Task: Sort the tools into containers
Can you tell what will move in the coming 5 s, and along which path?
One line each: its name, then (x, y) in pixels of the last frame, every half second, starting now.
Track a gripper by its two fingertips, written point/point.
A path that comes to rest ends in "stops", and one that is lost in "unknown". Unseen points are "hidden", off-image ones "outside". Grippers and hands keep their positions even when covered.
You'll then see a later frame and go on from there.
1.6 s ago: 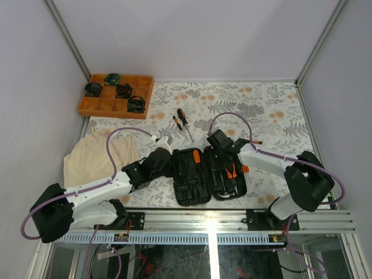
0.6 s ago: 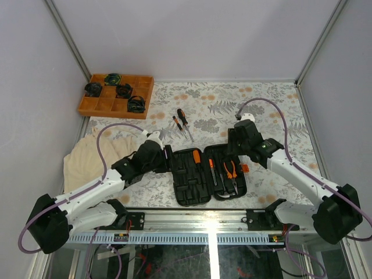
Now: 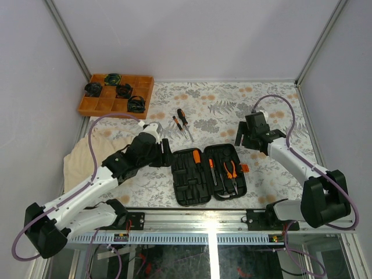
small orange-black screwdriver: (249, 141) (249, 141) (249, 141) (249, 141) (249, 141) (249, 141) (250, 143) (259, 139) (243, 129) (211, 138) (191, 151)
robot's left gripper: (163, 157)/(174, 157) (157, 155)/(169, 156) (155, 154)/(168, 155) (155, 154)/(168, 155) (155, 154)/(168, 155) (156, 155)/(168, 155) (156, 155)/(168, 155) (156, 155)/(168, 155) (155, 154)/(168, 154) (169, 162)/(180, 162) (179, 162)/(188, 163)
robot's right gripper: (238, 142)/(254, 145) (244, 134)/(258, 145) (243, 130)/(258, 139) (249, 130)/(261, 141) (250, 134)/(257, 146) (250, 139)/(255, 147) (253, 142)/(253, 142) (267, 135)/(267, 135) (246, 124)/(246, 124) (209, 136)/(209, 136) (189, 148)/(189, 148)

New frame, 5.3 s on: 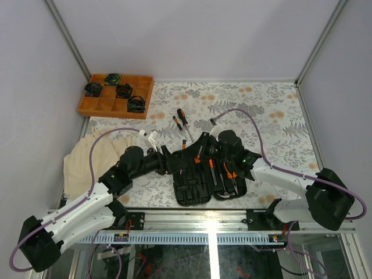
small orange-black screwdriver: (183, 156) (182, 157) (181, 158) (180, 159) (182, 159) (198, 157) (203, 158) (199, 162) (194, 167) (185, 167) (179, 166)
robot's left gripper: (180, 163)/(187, 164) (183, 164)/(184, 164) (183, 163)/(184, 163) (183, 164)/(184, 164) (181, 164)/(186, 164) (174, 159)/(184, 159) (159, 152)/(173, 150) (151, 151)/(166, 150) (139, 148)/(156, 146) stops
robot's right gripper: (183, 151)/(183, 151) (180, 154)/(180, 154) (181, 151)/(185, 152) (179, 151)/(182, 152) (180, 152)/(180, 152) (199, 150)/(199, 150) (210, 149)/(210, 149) (203, 154)/(203, 154) (192, 161)/(192, 161) (180, 161)/(180, 161) (178, 162)/(178, 162)

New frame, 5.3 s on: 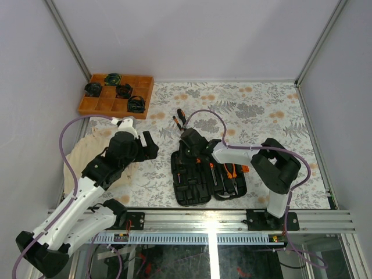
black tool case: (209, 174) (209, 174) (209, 174) (209, 174) (209, 174) (209, 174) (209, 174) (209, 174) (204, 174) (198, 174) (208, 175)
small orange-black screwdriver: (178, 166) (178, 166) (178, 166) (178, 166) (178, 166) (178, 166) (178, 166) (178, 166) (173, 168) (167, 171) (177, 173)
robot's right gripper: (177, 162)/(177, 162) (175, 160)/(179, 160) (177, 163)/(179, 163) (176, 166)/(177, 166) (177, 169)/(179, 169) (178, 169)/(178, 169) (178, 170)/(179, 170) (180, 172)/(180, 172) (178, 174)/(178, 174) (167, 177)/(167, 177) (183, 178)/(184, 178)

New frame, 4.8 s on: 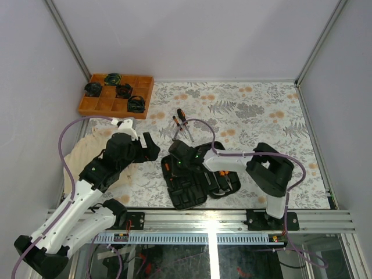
black tool case: (201, 175) (218, 175) (227, 173) stops
small orange-black screwdriver: (170, 173) (187, 170) (196, 166) stops
small orange-black screwdriver: (179, 126) (179, 126) (179, 126) (179, 126) (179, 126) (179, 126) (177, 122) (175, 119) (176, 116) (183, 129) (185, 138)
robot's left gripper: (141, 149)/(159, 148) (145, 151)/(162, 149) (147, 152)/(163, 150) (137, 146)/(153, 141) (131, 145)/(148, 140) (132, 146)/(149, 141) (132, 146)/(149, 141) (132, 145)/(149, 141) (136, 143)/(151, 138) (148, 142)/(161, 137) (166, 147)/(180, 143)
robot's right gripper: (174, 177)/(175, 177) (191, 173)/(193, 173) (201, 164)/(207, 163) (187, 141)/(194, 139) (178, 133)/(184, 130) (178, 128)/(183, 126) (181, 131)/(184, 129) (180, 130)/(180, 130) (177, 117)/(178, 117) (187, 136)/(187, 136) (188, 145)/(188, 145)

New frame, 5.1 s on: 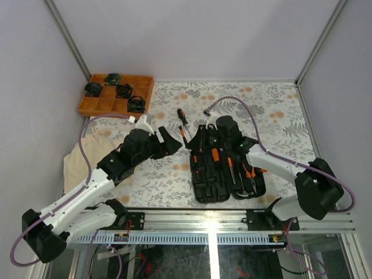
small orange-black screwdriver: (184, 139) (183, 145) (182, 147) (182, 147) (182, 147) (188, 149) (195, 151) (201, 154) (204, 163) stops
robot's left gripper: (168, 147)/(181, 143) (171, 141)/(181, 136) (178, 139)/(183, 137) (182, 137)/(183, 136) (183, 137)/(184, 137) (183, 138)/(184, 137) (178, 140)/(188, 136) (161, 138)/(174, 133) (151, 142)/(166, 139) (150, 143)/(165, 141) (148, 143)/(163, 140)
robot's right gripper: (187, 146)/(187, 146) (185, 152)/(186, 151) (185, 153)/(185, 152) (184, 154)/(186, 153) (183, 151)/(187, 150) (182, 150)/(184, 149) (183, 149)/(184, 149) (203, 157)/(204, 157) (206, 169)/(207, 169) (204, 168)/(205, 168) (202, 165)/(204, 165)

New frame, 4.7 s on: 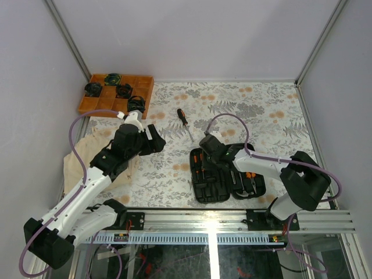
robot's left gripper: (149, 143)/(164, 141) (148, 143)/(163, 141) (148, 143)/(163, 141) (149, 144)/(163, 141) (148, 144)/(163, 141) (148, 144)/(163, 141) (149, 144)/(163, 141) (149, 145)/(164, 142) (143, 147)/(158, 145) (140, 147)/(155, 144) (140, 147)/(155, 144)
robot's right gripper: (202, 166)/(203, 166) (201, 164)/(205, 164) (204, 161)/(206, 161) (202, 163)/(203, 163) (203, 164)/(204, 164) (204, 165)/(204, 165) (204, 166)/(204, 166) (196, 157)/(201, 155) (199, 137)/(212, 134) (182, 129)/(193, 124) (181, 124)/(190, 119)

